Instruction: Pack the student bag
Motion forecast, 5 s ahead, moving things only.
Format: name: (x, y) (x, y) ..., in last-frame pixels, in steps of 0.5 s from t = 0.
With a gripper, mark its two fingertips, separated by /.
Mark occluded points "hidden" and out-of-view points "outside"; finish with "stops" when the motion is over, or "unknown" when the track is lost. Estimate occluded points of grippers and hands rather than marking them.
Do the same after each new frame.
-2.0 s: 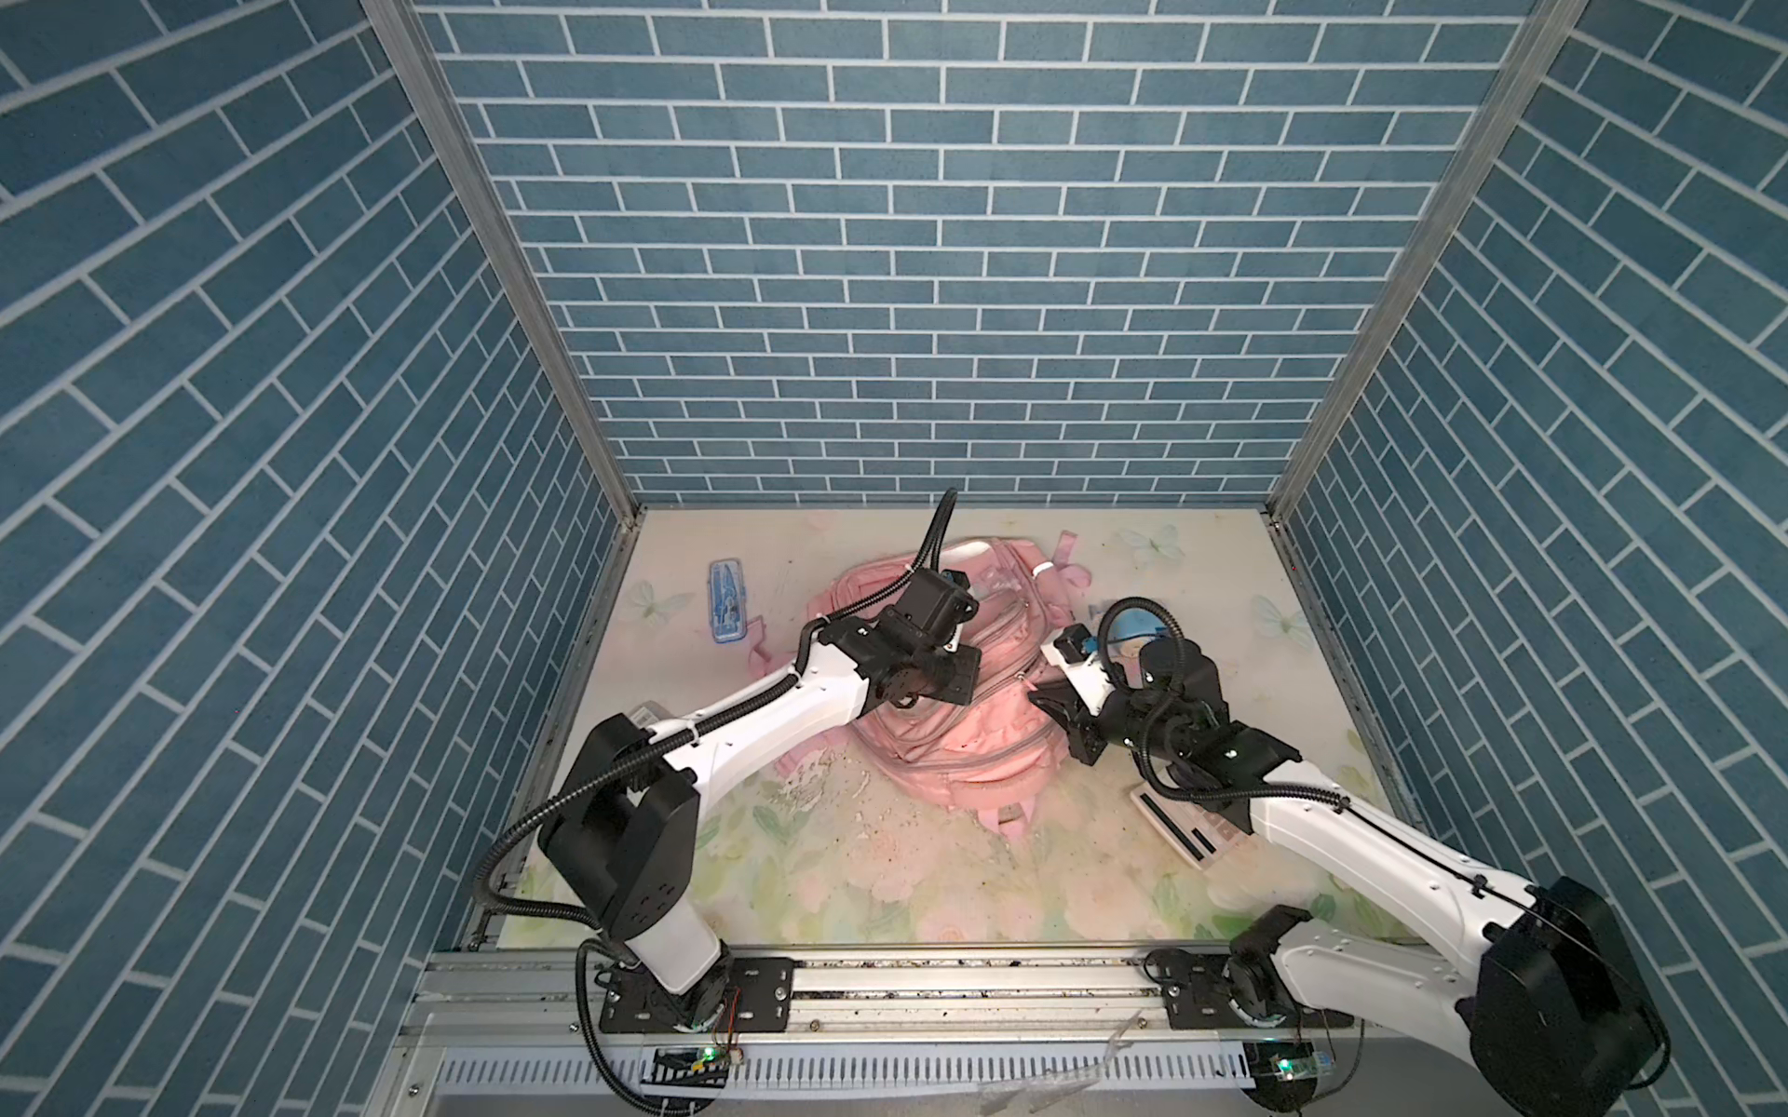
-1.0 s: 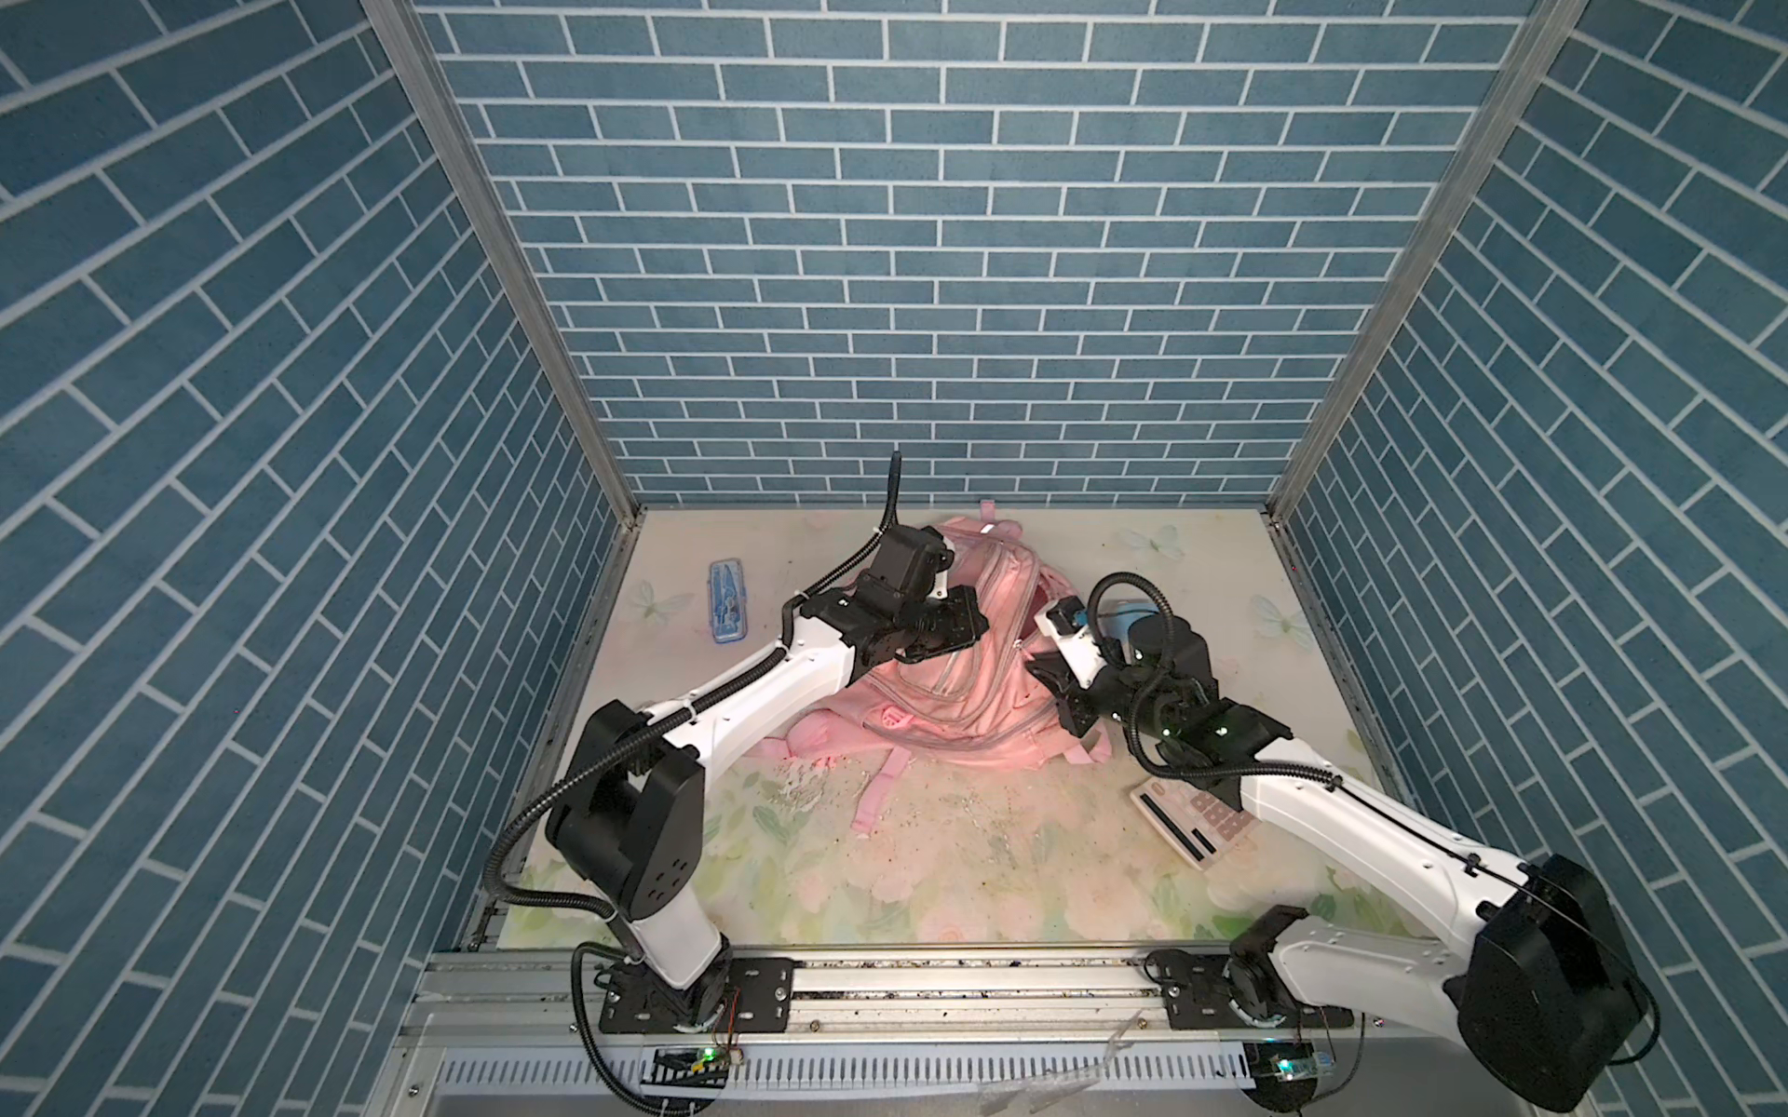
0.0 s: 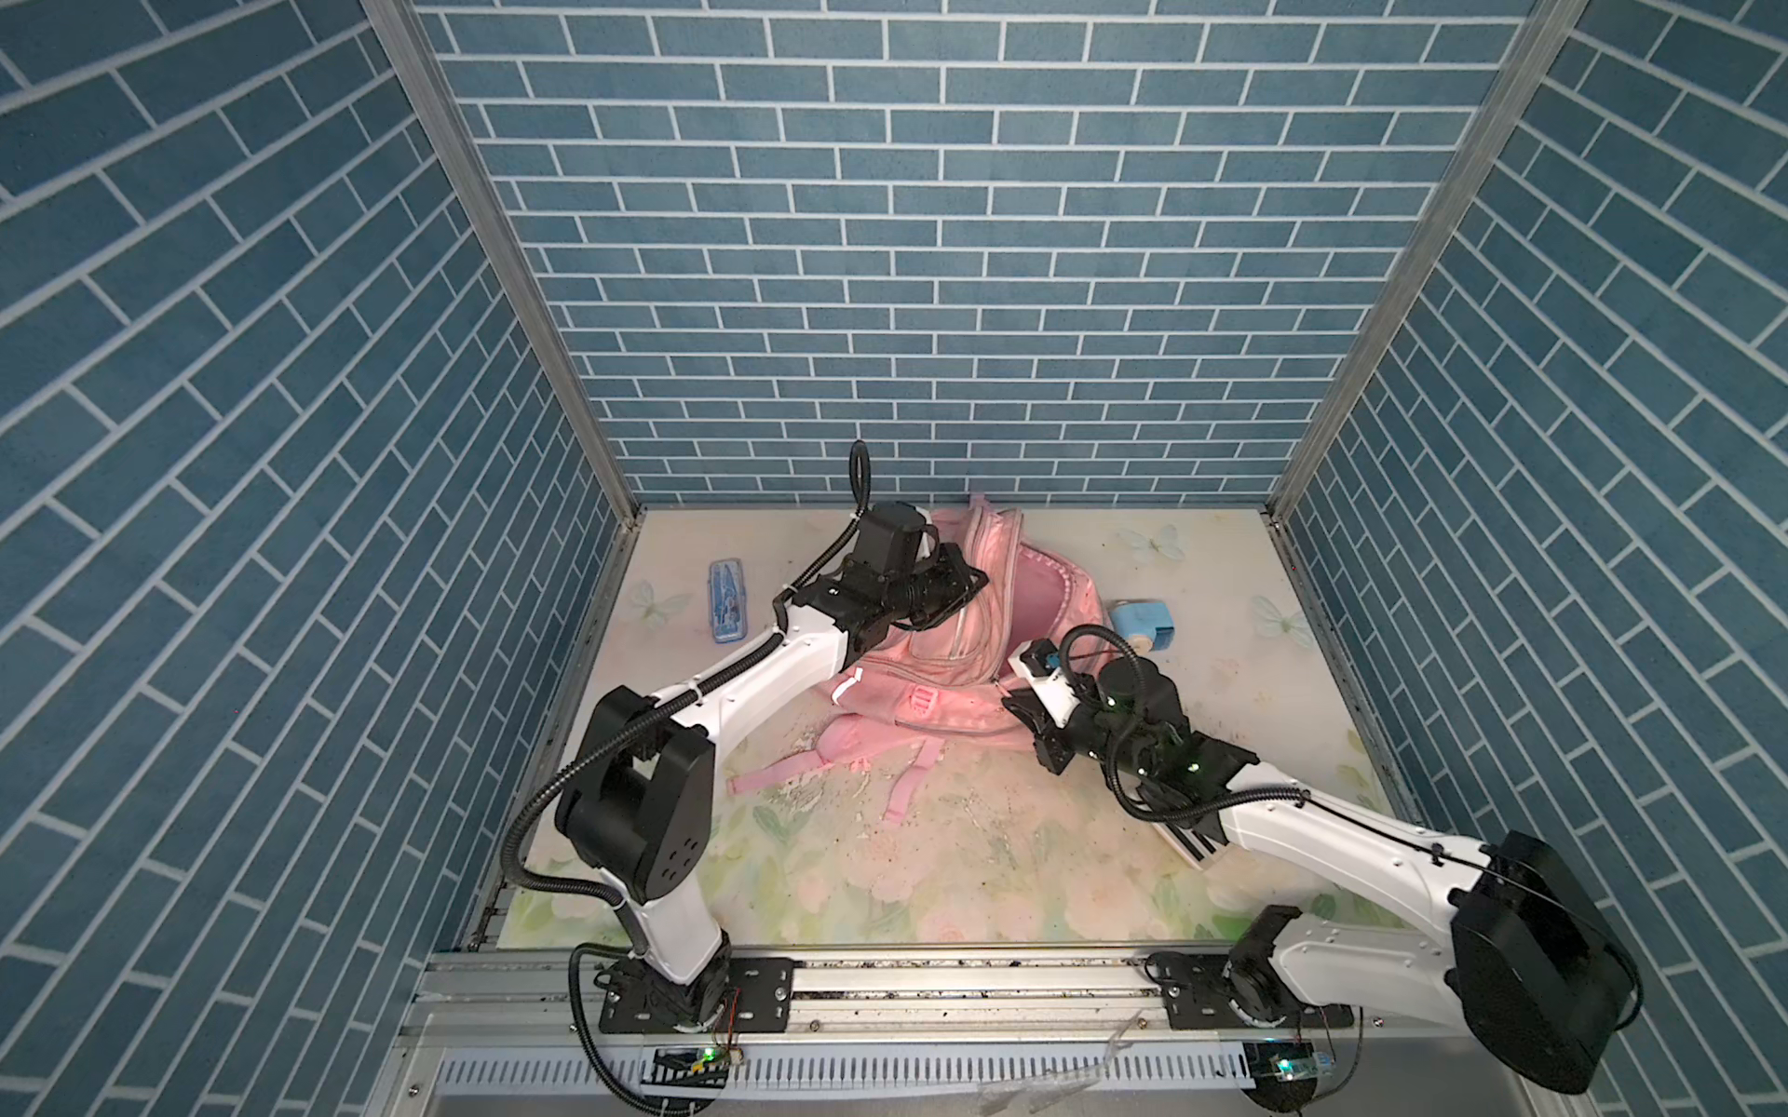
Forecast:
pink backpack: (967, 637) (967, 626) (972, 620) (972, 615) (970, 616) (966, 622) (952, 638) (929, 660) (917, 672) (901, 678) (897, 677)
robot's left gripper: (983, 576)/(984, 576) (974, 563)/(975, 562) (975, 542)/(975, 541) (975, 519)/(976, 517) (982, 516)/(983, 515) (977, 526)/(978, 525) (940, 550)/(941, 550) (933, 606)/(935, 606) (954, 654)/(956, 654) (934, 684)/(946, 688) (959, 583)/(995, 587)
robot's right gripper: (1003, 703)/(1004, 701) (984, 696)/(985, 694) (969, 688)/(971, 687) (928, 671)/(930, 669) (904, 676)/(905, 675) (878, 699)/(899, 674) (958, 674)/(989, 647) (1102, 626)/(1144, 620) (1137, 667)/(1179, 682) (1137, 677)/(1177, 703) (1150, 696)/(1173, 741)

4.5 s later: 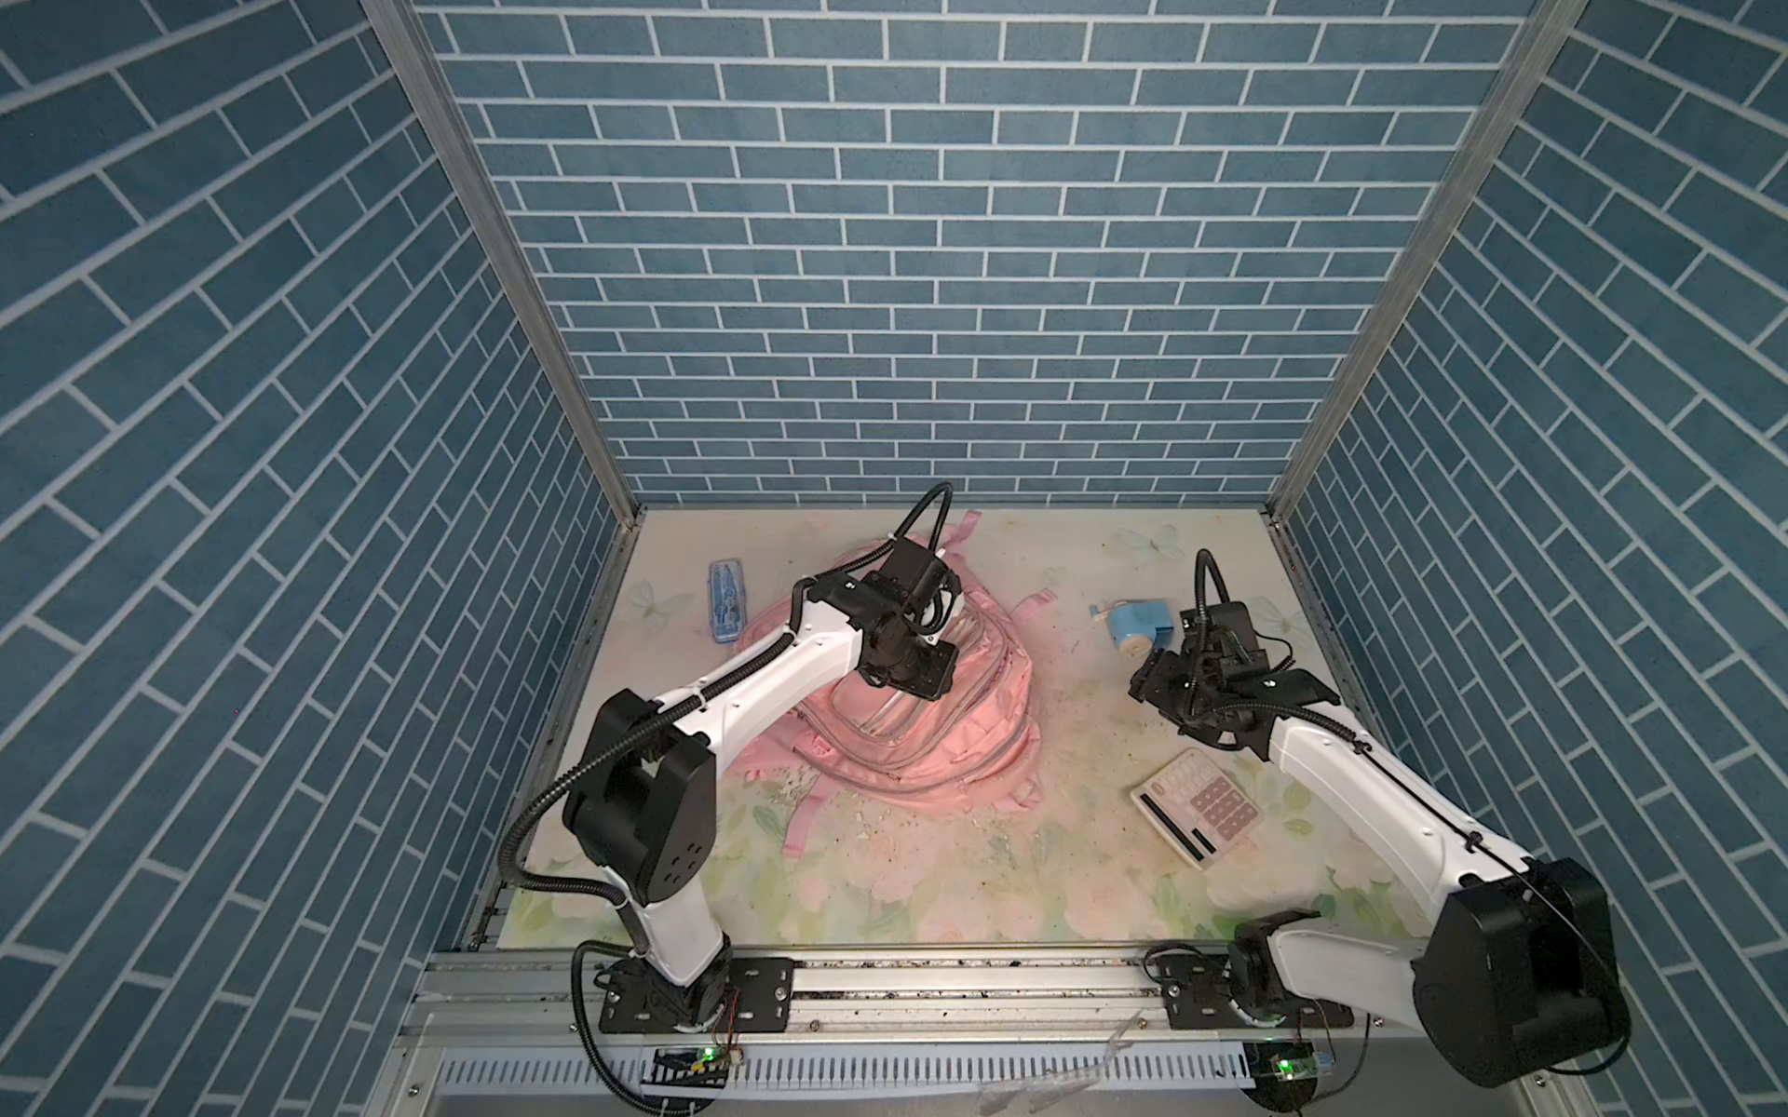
pale pink calculator: (1193, 807) (1193, 807) (1193, 807) hidden hidden hidden hidden (1164, 773) (1142, 753) (1117, 725) (1106, 704)
robot's left gripper: (935, 683)/(951, 688) (954, 579)/(990, 583) (895, 586)/(929, 583) (896, 599)/(929, 595) (897, 613)/(931, 608) (900, 616)/(934, 611) (904, 618)/(937, 612) (907, 615)/(940, 610) (907, 618)/(940, 613) (916, 666)/(954, 678) (914, 701)/(954, 717)
robot's right gripper: (1137, 679)/(1177, 706) (1150, 703)/(1171, 749) (1122, 730)/(1137, 782) (1111, 776)/(1129, 829) (1136, 787)/(1153, 843) (1154, 800)/(1168, 849) (1166, 810)/(1173, 834) (1165, 809)/(1169, 822) (1152, 791)/(1156, 799) (1130, 755)/(1133, 760) (1133, 727)/(1137, 731)

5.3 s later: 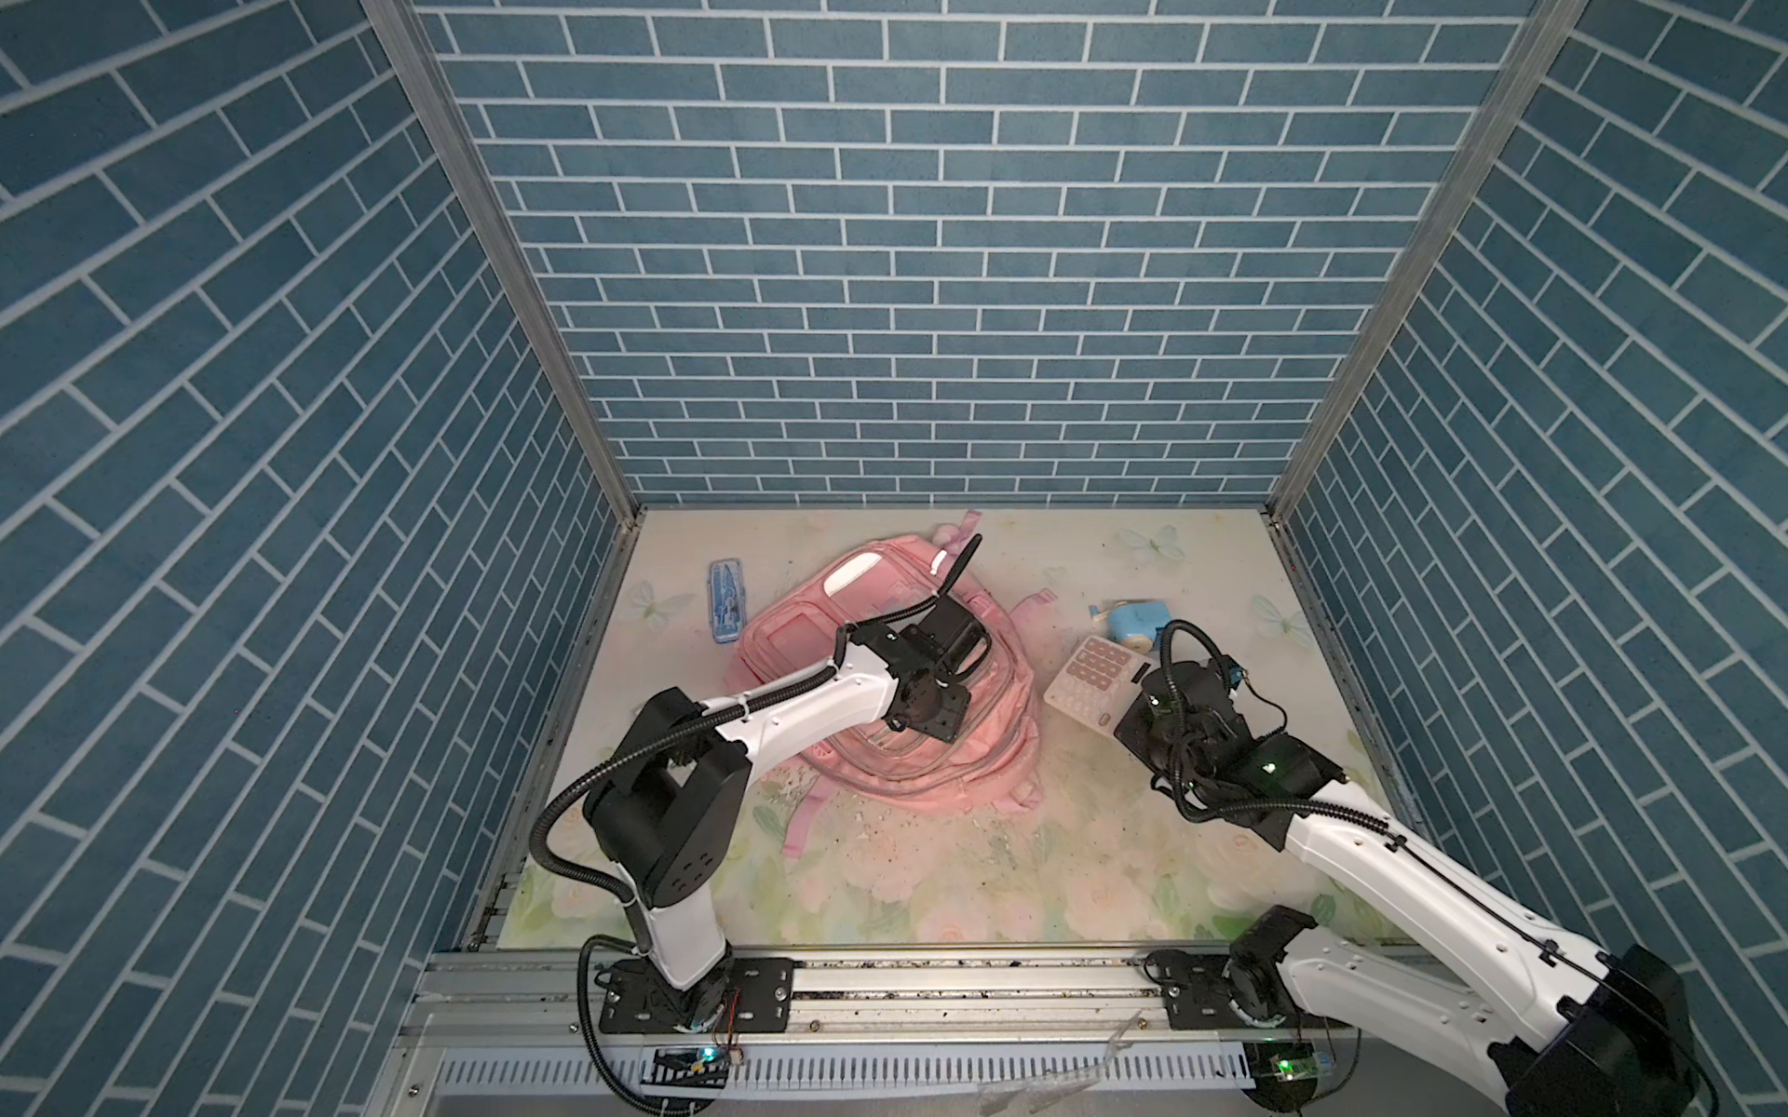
pink backpack: (894, 676) (926, 673) (958, 670) stops
pale pink calculator: (1101, 687) (1092, 666) (1084, 645) (1000, 643) hidden hidden hidden hidden hidden hidden hidden
robot's left gripper: (911, 707)/(951, 722) (934, 703)/(935, 703) (968, 611)/(969, 611) (977, 609)/(979, 609) (975, 619)/(977, 619) (973, 618)/(974, 618) (990, 645)/(991, 645) (1001, 665)/(1028, 668) (989, 647)/(1025, 652) (979, 657)/(1020, 663) (974, 655)/(1022, 663)
robot's right gripper: (1131, 719)/(1135, 723) (1132, 707)/(1136, 710) (1111, 680)/(1114, 683) (1024, 666)/(1027, 669) (985, 627)/(996, 638) (1011, 619)/(1043, 638) (1110, 663)/(1160, 680) (1151, 630)/(1206, 652) (1127, 604)/(1179, 614) (1112, 625)/(1166, 633) (1111, 629)/(1162, 634)

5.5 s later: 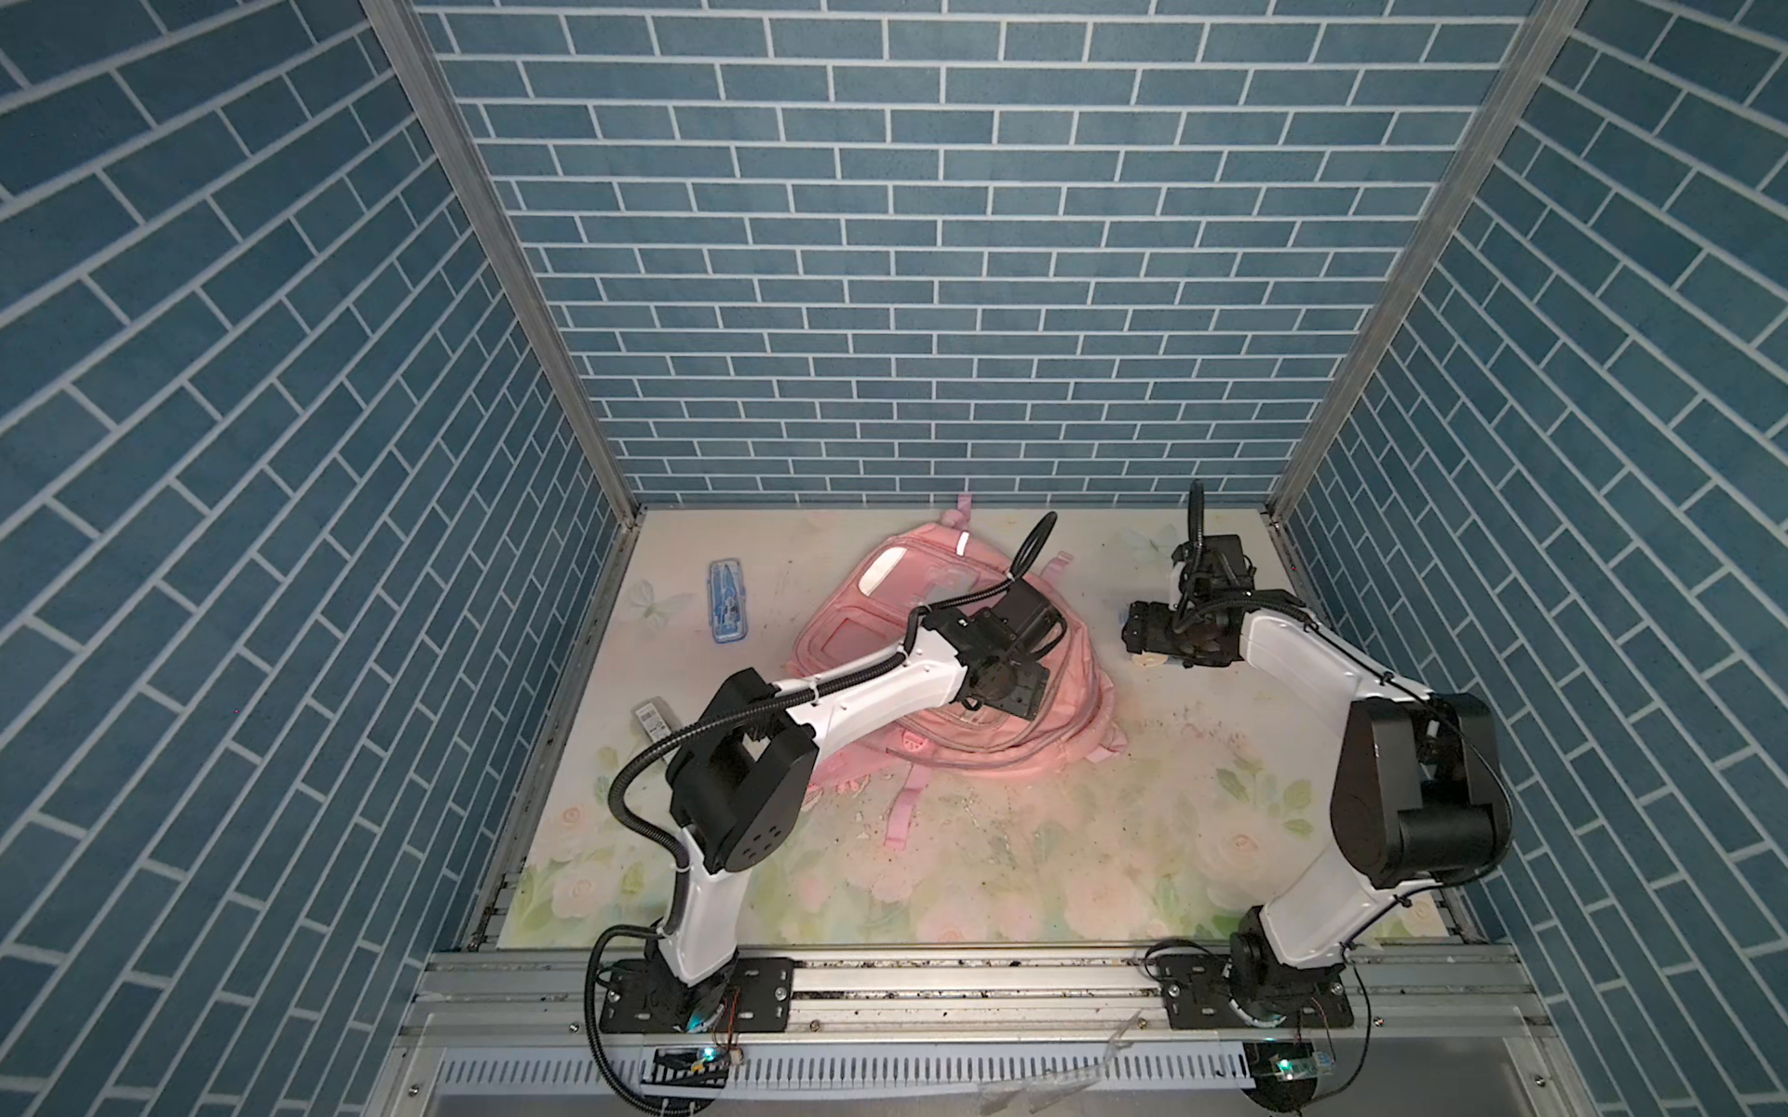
pink backpack: (956, 656) (960, 659) (964, 663) (964, 666) (964, 667) (964, 667) (964, 667) (964, 667) (970, 667) (999, 683) (993, 687)
light blue pencil sharpener: (1154, 637) (1127, 648) (1095, 659) (1047, 672) hidden hidden hidden (1014, 665) (1019, 665) hidden hidden
robot's left gripper: (985, 681)/(1030, 696) (1005, 672)/(1007, 672) (984, 631)/(986, 631) (979, 625)/(980, 625) (976, 620)/(977, 620) (977, 618)/(978, 618) (978, 619)/(980, 619) (979, 621)/(981, 621) (985, 623)/(986, 623) (1020, 657)/(1021, 657) (1006, 644)/(1045, 645)
robot's right gripper: (1125, 636)/(1179, 644) (1125, 646)/(1178, 658) (1074, 664)/(1126, 666) (1021, 674)/(1071, 670) (996, 686)/(1044, 677) (967, 651)/(1017, 640) (969, 655)/(1021, 643) (976, 650)/(1031, 635) (1034, 663)/(1071, 652) (1136, 699)/(1157, 705) (1134, 709)/(1155, 721)

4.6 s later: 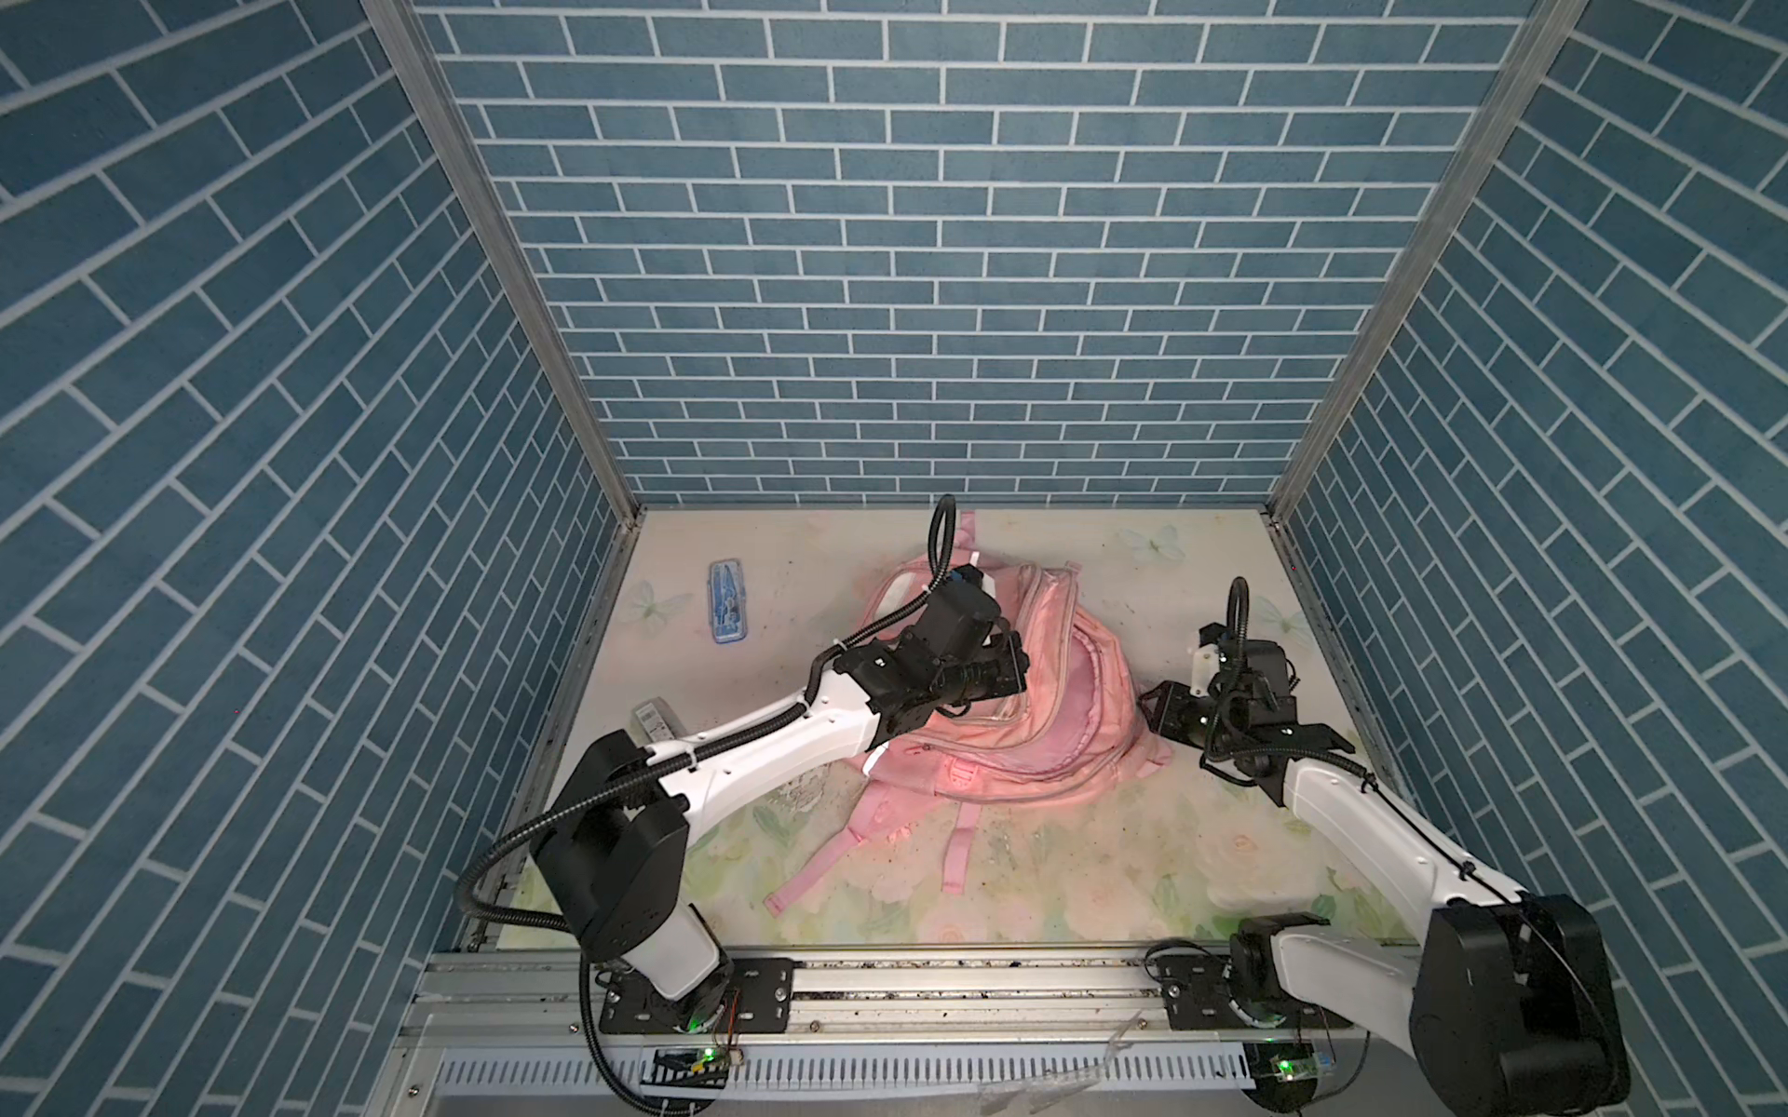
robot's left gripper: (1028, 662)/(1029, 662) (977, 624)/(1016, 626) (913, 678)/(937, 703) (905, 711)/(918, 740) (915, 716)/(924, 747) (928, 717)/(932, 726) (943, 735)/(944, 737) (969, 748)/(971, 749) (991, 748)/(993, 749) (1019, 746)/(1020, 747) (1023, 746)/(1025, 747)
robot's right gripper: (1141, 701)/(1160, 707) (1131, 727)/(1150, 740) (1119, 741)/(1127, 748) (1132, 711)/(1133, 712) (1142, 691)/(1143, 692) (1145, 684)/(1151, 689) (1189, 627)/(1221, 639) (1088, 690)/(1114, 684) (1028, 748)/(1045, 735) (1034, 732)/(1055, 720) (1052, 731)/(1059, 728)

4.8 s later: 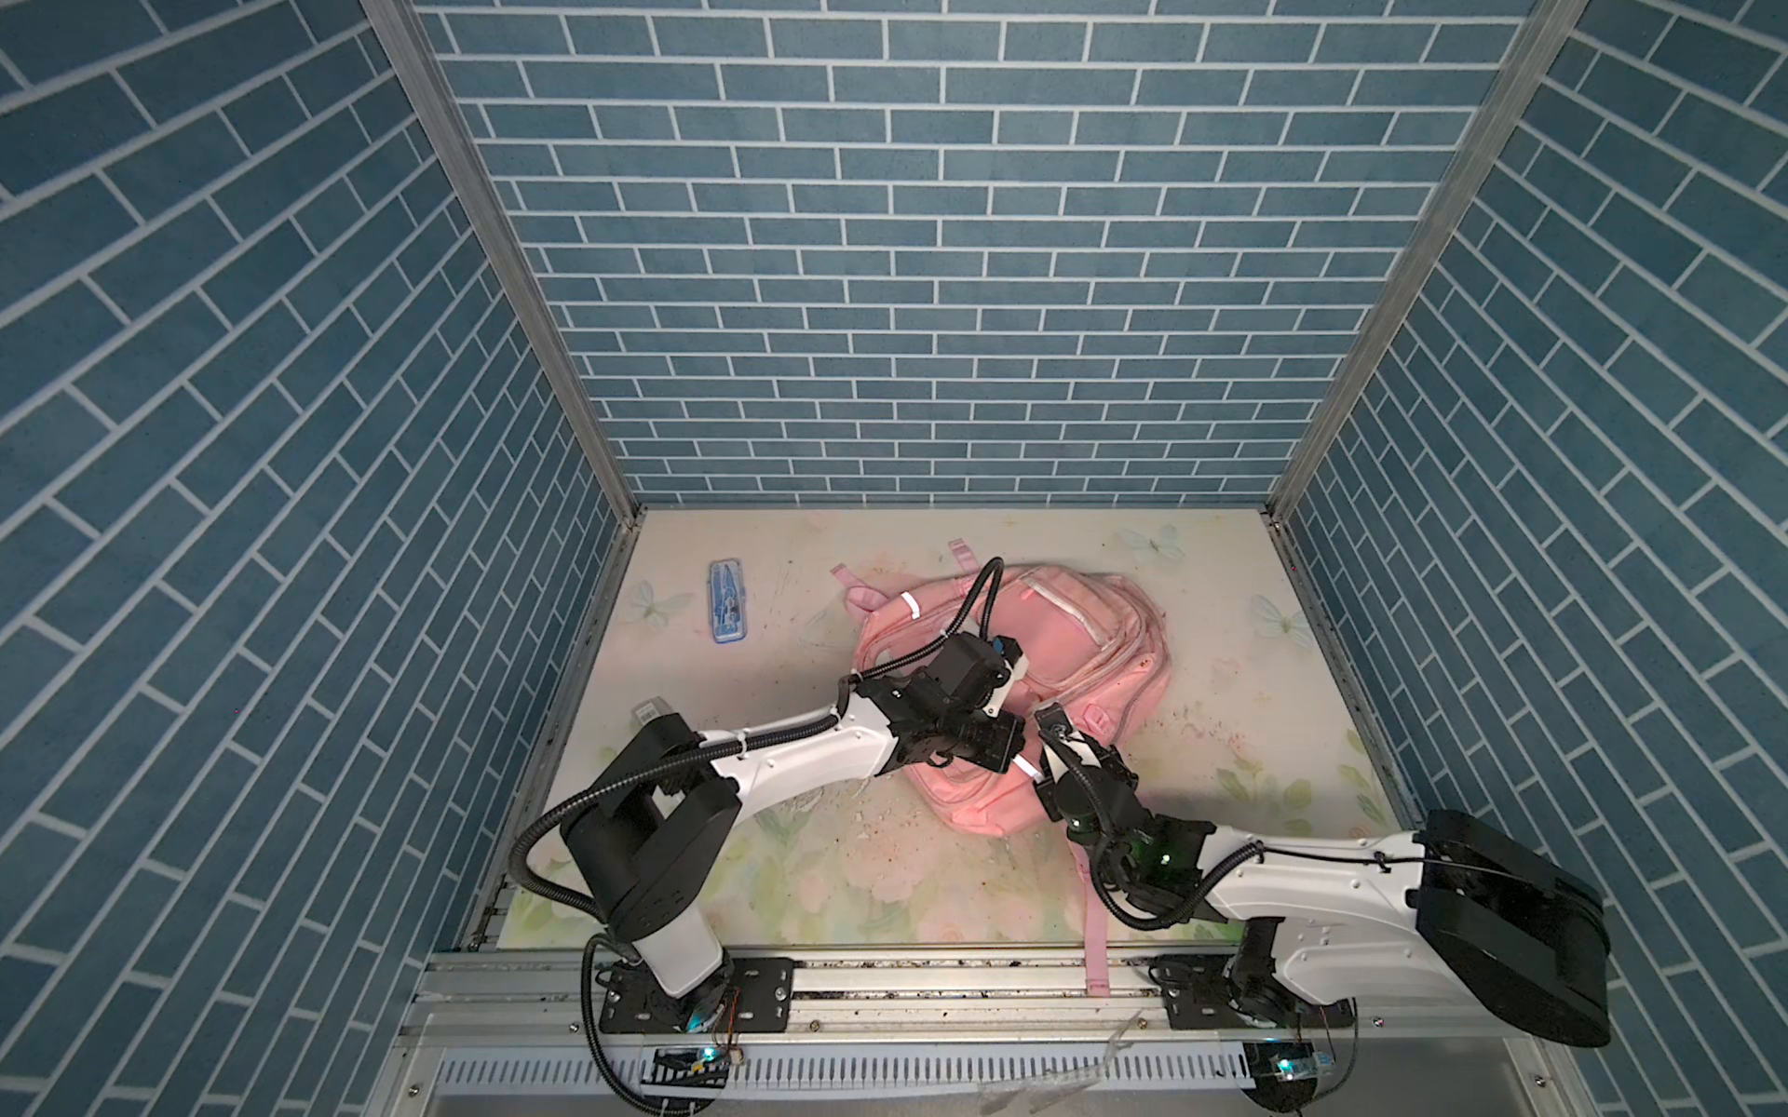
pink backpack: (1009, 690) (1009, 690) (1009, 690) (1011, 690) (1011, 690) (1011, 690) (1008, 690) (1001, 688) (993, 683) (987, 666) (986, 662)
robot's left gripper: (1023, 746)/(1024, 747) (1023, 746)/(1024, 746) (1020, 749)/(1021, 749) (1022, 747)/(1024, 747) (1035, 744)/(1037, 744) (1035, 742)/(1036, 742) (1020, 745)/(1021, 746) (986, 742)/(988, 743) (954, 735)/(955, 736) (936, 689)/(948, 707) (934, 710)/(963, 702)
robot's right gripper: (1049, 732)/(1065, 726) (1057, 730)/(1064, 727) (1051, 736)/(1058, 732) (1054, 733)/(1076, 721) (1056, 727)/(1085, 715) (1070, 709)/(1072, 708) (1063, 719)/(1065, 718) (1074, 722)/(1076, 721) (1099, 721)/(1102, 721) (1065, 717)/(1067, 716) (1061, 719)/(1063, 718)

